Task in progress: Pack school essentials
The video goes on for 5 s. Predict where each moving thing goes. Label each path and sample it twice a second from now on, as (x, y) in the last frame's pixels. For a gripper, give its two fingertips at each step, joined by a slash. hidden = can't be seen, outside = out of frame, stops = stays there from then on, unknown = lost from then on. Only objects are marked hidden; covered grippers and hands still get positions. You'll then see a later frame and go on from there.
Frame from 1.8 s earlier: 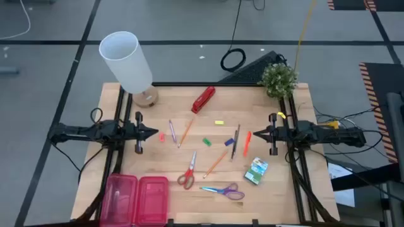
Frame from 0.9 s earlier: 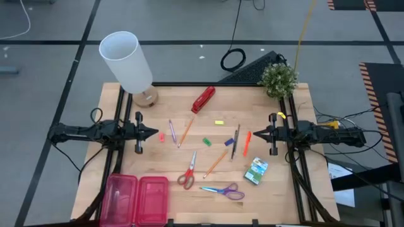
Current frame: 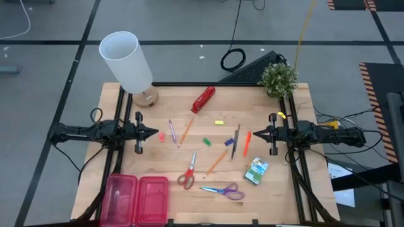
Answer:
robot's left gripper: (159, 131)/(159, 132) (159, 131)/(159, 132) (159, 131)/(159, 132) (159, 130)/(159, 131) (158, 129)/(158, 129) (152, 119)/(152, 119) (156, 115)/(156, 115) (163, 119)/(163, 119) (165, 117)/(165, 117) (165, 117)/(165, 117) (173, 123)/(173, 123)
robot's right gripper: (253, 134)/(253, 134) (253, 134)/(253, 134) (253, 134)/(253, 134) (253, 134)/(253, 134) (253, 134)/(253, 134) (253, 134)/(253, 134) (253, 134)/(253, 134) (253, 134)/(253, 134) (259, 123)/(259, 123) (253, 120)/(253, 120) (249, 125)/(249, 125)

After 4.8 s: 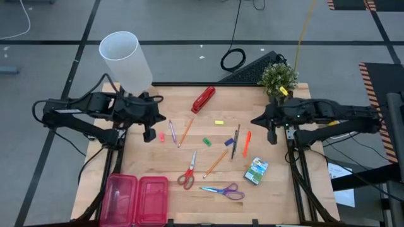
orange pencil: (186, 132) (186, 132) (186, 132) (186, 132) (186, 132) (185, 133) (184, 134) (184, 135) (186, 138) (193, 151) hidden
robot's left gripper: (166, 118)/(166, 118) (178, 123)/(179, 124) (179, 124)/(184, 128) (185, 128)/(190, 132) (183, 129)/(186, 131) (185, 132)/(186, 132) (184, 134)/(187, 136) (185, 134)/(186, 135) (186, 134)/(186, 134) (190, 144)/(191, 146) (186, 140)/(189, 144)
robot's right gripper: (252, 122)/(252, 122) (244, 128)/(244, 128) (243, 129)/(243, 129) (243, 129)/(243, 129) (243, 129)/(243, 129) (243, 129)/(243, 129) (243, 134)/(243, 134) (243, 134)/(243, 134) (239, 132)/(239, 132) (237, 133)/(237, 133) (233, 136)/(233, 136)

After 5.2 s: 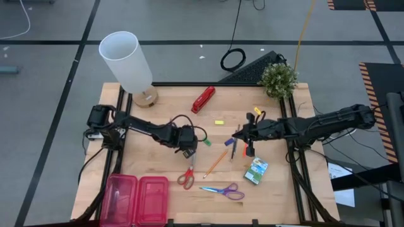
orange pencil: hidden (184, 138) (184, 138) (184, 138) (184, 138) (185, 139) (187, 142) (194, 147) (198, 148) (199, 149) (205, 146)
robot's left gripper: (183, 136)/(187, 141) (182, 132)/(186, 137) (182, 137)/(185, 140) (184, 138)/(185, 138) (185, 137)/(185, 138) (186, 137)/(186, 138) (188, 142)/(188, 143) (189, 148)/(189, 149) (189, 148)/(189, 149) (189, 148)/(189, 149) (186, 137)/(189, 146)
robot's right gripper: (232, 135)/(232, 135) (232, 135)/(232, 135) (231, 134)/(231, 134) (231, 134)/(231, 134) (231, 134)/(231, 134) (225, 135)/(225, 135) (212, 142)/(212, 135) (205, 149)/(205, 140) (204, 150)/(204, 143) (204, 148)/(204, 147) (213, 145)/(213, 144)

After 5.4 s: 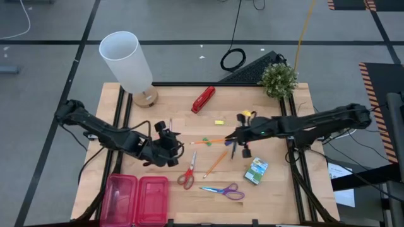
orange pencil: (210, 141) (216, 138) (216, 137) (212, 140) (210, 143) (209, 141) (208, 138) (206, 141) (189, 151) (168, 170) (161, 191)
robot's left gripper: (181, 133)/(184, 143) (192, 134)/(196, 144) (202, 129)/(204, 140) (202, 137)/(202, 149) (200, 135)/(201, 149) (200, 137)/(200, 147) (203, 136)/(204, 143) (203, 140)/(203, 141) (182, 143)/(182, 144) (169, 164)/(169, 165) (164, 187)/(164, 188)
robot's right gripper: (226, 140)/(226, 139) (234, 137)/(233, 136) (232, 136)/(232, 135) (225, 142)/(225, 141) (221, 143)/(221, 142) (221, 140)/(221, 140) (220, 138)/(220, 137) (221, 140)/(220, 136) (219, 151)/(217, 136) (226, 142)/(225, 129) (226, 137)/(226, 123)

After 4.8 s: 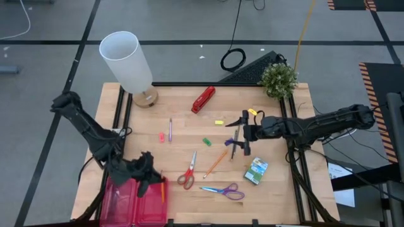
orange pencil: (162, 187) (160, 198) (158, 199) (156, 200) (153, 201) stops
robot's left gripper: (165, 181)/(165, 181) (164, 189)/(164, 190) (162, 191)/(162, 192) (158, 189)/(160, 193) (163, 180)/(165, 186) (174, 155)/(177, 161) (176, 148)/(179, 154) (176, 147)/(179, 154) (177, 147)/(180, 153) (184, 151)/(187, 158) (185, 150)/(187, 156)
robot's right gripper: (226, 140)/(226, 126) (226, 136)/(226, 122) (226, 136)/(226, 122) (226, 136)/(226, 122) (227, 139)/(226, 126) (226, 159)/(224, 151) (223, 162)/(220, 156) (222, 159)/(222, 159) (221, 158)/(221, 158) (223, 160)/(223, 160) (220, 169)/(218, 164)

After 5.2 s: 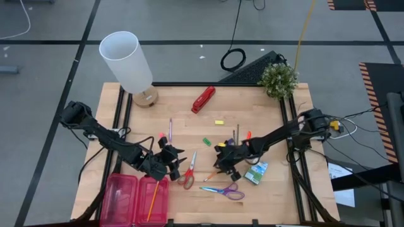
orange pencil: (218, 171) (218, 171) (217, 170) (216, 168) (215, 168) (214, 166) (212, 164) (210, 163) (200, 167) (166, 178) (145, 188)
robot's left gripper: (185, 151)/(187, 157) (185, 151)/(187, 158) (185, 151)/(187, 158) (185, 151)/(187, 158) (195, 163)/(196, 173) (201, 164)/(202, 177) (201, 162)/(203, 172) (202, 165)/(202, 167) (195, 166)/(195, 167) (159, 177)/(158, 178) (137, 186)/(137, 187)
robot's right gripper: (216, 173)/(213, 167) (213, 174)/(211, 171) (211, 174)/(211, 174) (210, 173)/(210, 172) (210, 172)/(210, 171) (209, 171)/(208, 170) (205, 166)/(205, 165) (204, 165)/(204, 164) (210, 166)/(208, 160) (224, 160)/(222, 153) (225, 160)/(222, 153)

